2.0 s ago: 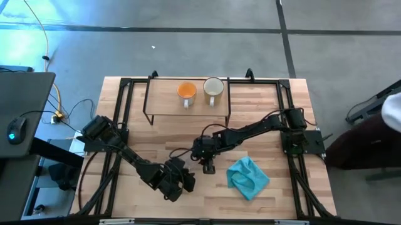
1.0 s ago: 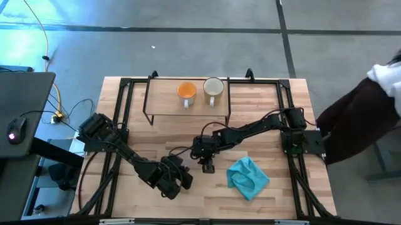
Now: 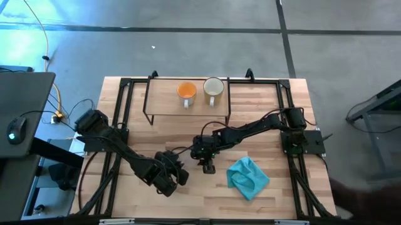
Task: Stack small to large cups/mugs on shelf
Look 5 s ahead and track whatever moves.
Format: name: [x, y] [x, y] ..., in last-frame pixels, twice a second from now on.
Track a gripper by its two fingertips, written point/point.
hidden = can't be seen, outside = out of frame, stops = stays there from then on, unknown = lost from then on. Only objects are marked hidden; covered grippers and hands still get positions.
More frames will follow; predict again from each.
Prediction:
clear plastic cup: [187, 160] [187, 160] [187, 159] [187, 159] [186, 159] [186, 159] [186, 158] [184, 156] [178, 149] [173, 140] [170, 129]
robot's left gripper: [183, 163]/[184, 164] [181, 162]/[183, 164] [183, 164]/[184, 165] [182, 166]/[183, 167] [179, 162]/[180, 164] [179, 163]/[180, 164] [179, 163]/[180, 164] [177, 161]/[177, 161] [170, 155]/[171, 155] [167, 148]/[167, 148] [167, 136]/[167, 136]
robot's right gripper: [198, 165]/[197, 160] [198, 165]/[197, 160] [197, 162]/[197, 158] [197, 161]/[196, 156] [196, 162]/[196, 158] [197, 164]/[196, 159] [197, 164]/[196, 159] [201, 163]/[200, 158] [196, 151]/[195, 146] [201, 140]/[200, 134] [210, 138]/[209, 132]

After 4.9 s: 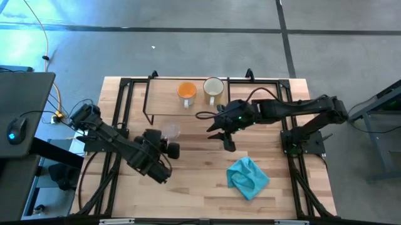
clear plastic cup: [170, 131] [171, 120] [171, 109] [169, 104] [166, 100] [162, 99] [159, 100] [160, 100] [162, 100] [163, 98] [164, 98]
robot's left gripper: [166, 139]/[166, 139] [169, 126]/[169, 126] [168, 118]/[168, 118] [164, 108]/[165, 108] [162, 103]/[162, 103] [156, 105]/[156, 105] [155, 103]/[155, 103] [156, 104]/[156, 104] [158, 104]/[158, 104] [159, 103]/[159, 103] [162, 106]/[162, 106]
robot's right gripper: [207, 138]/[207, 132] [222, 139]/[220, 133] [229, 146]/[227, 139] [230, 150]/[229, 144] [230, 152]/[228, 145] [229, 151]/[227, 145] [225, 146]/[223, 140] stops

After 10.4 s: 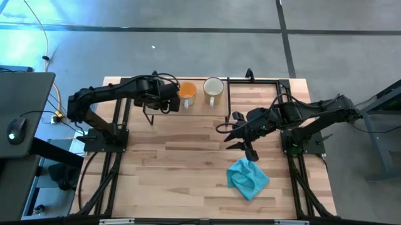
robot's left gripper: [161, 105]/[163, 105] [161, 104]/[165, 105] [161, 104]/[166, 105] [159, 97]/[164, 98] [157, 95]/[162, 96] [154, 95]/[159, 97] [156, 84]/[160, 88] [150, 109]/[150, 115] [139, 110]/[138, 116] [144, 108]/[144, 114] [136, 98]/[137, 103]
robot's right gripper: [226, 149]/[224, 142] [227, 149]/[225, 143] [227, 149]/[225, 143] [227, 149]/[225, 143] [226, 148]/[225, 141] [226, 148]/[225, 141] [222, 136]/[220, 129] [232, 109]/[230, 101] [248, 108]/[247, 101] [256, 109]/[256, 102] [264, 103]/[265, 97]

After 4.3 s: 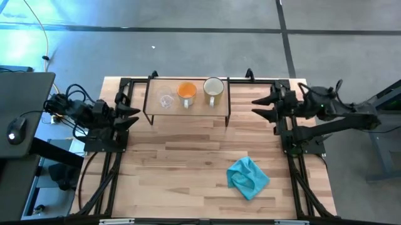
robot's left gripper: [141, 111]/[139, 117] [144, 103]/[145, 108] [126, 90]/[128, 94] [132, 96]/[134, 101] [132, 97]/[134, 100] [144, 115]/[144, 116] [149, 138]/[149, 138] [153, 150]/[153, 150] [158, 136]/[158, 136] [160, 129]/[160, 130] [160, 133]/[160, 133]
robot's right gripper: [250, 110]/[250, 103] [262, 107]/[262, 101] [263, 98]/[265, 93] [268, 100]/[269, 95] [265, 105]/[266, 100] [265, 107]/[266, 102] [263, 109]/[264, 104] [258, 112]/[259, 107] stops

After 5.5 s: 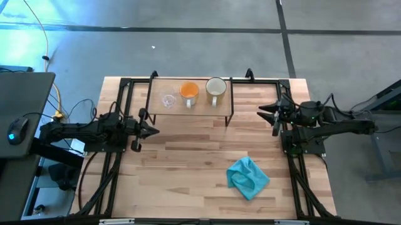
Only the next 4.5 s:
robot's left gripper: [159, 132]/[159, 132] [156, 125]/[156, 125] [151, 120]/[151, 120] [153, 124]/[153, 124] [157, 135]/[156, 135] stops
robot's right gripper: [256, 113]/[257, 108] [256, 112]/[257, 108] [257, 113]/[258, 108] [258, 113]/[259, 108] [258, 113]/[260, 108] [259, 111]/[260, 106] [259, 112]/[259, 107] [257, 120]/[258, 115] [257, 125]/[256, 119] [257, 127]/[256, 121]

